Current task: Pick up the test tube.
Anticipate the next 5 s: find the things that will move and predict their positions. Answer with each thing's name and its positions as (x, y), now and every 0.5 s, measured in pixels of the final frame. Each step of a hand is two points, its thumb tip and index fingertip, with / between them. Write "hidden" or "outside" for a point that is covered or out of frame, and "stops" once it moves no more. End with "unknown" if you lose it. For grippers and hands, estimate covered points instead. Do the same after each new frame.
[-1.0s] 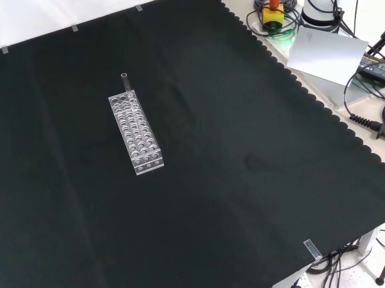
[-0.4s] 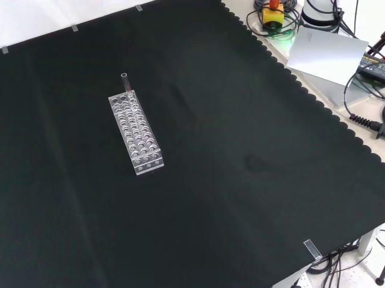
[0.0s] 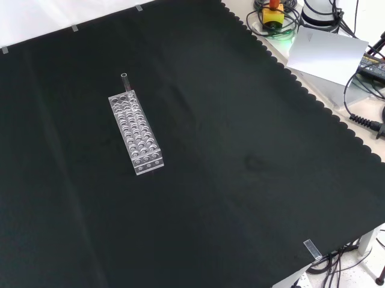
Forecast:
white and black robot hand: outside outside (170, 22)/(122, 10) (160, 36)/(115, 26) (149, 50)/(107, 43) (141, 63)/(102, 58) (144, 73)/(105, 70) (147, 82)/(108, 82) (146, 83)/(114, 82) (144, 85)/(120, 82) (142, 86)/(126, 82)

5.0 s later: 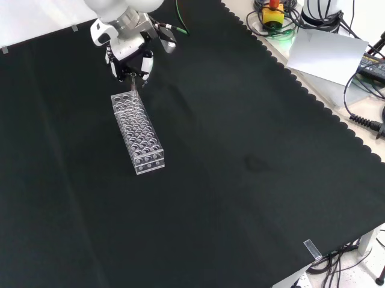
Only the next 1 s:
clear test tube: (135, 92) (129, 81) (120, 68)
white and black robot hand: (142, 86)/(126, 82) (135, 78)/(123, 71) (128, 64)/(114, 58)

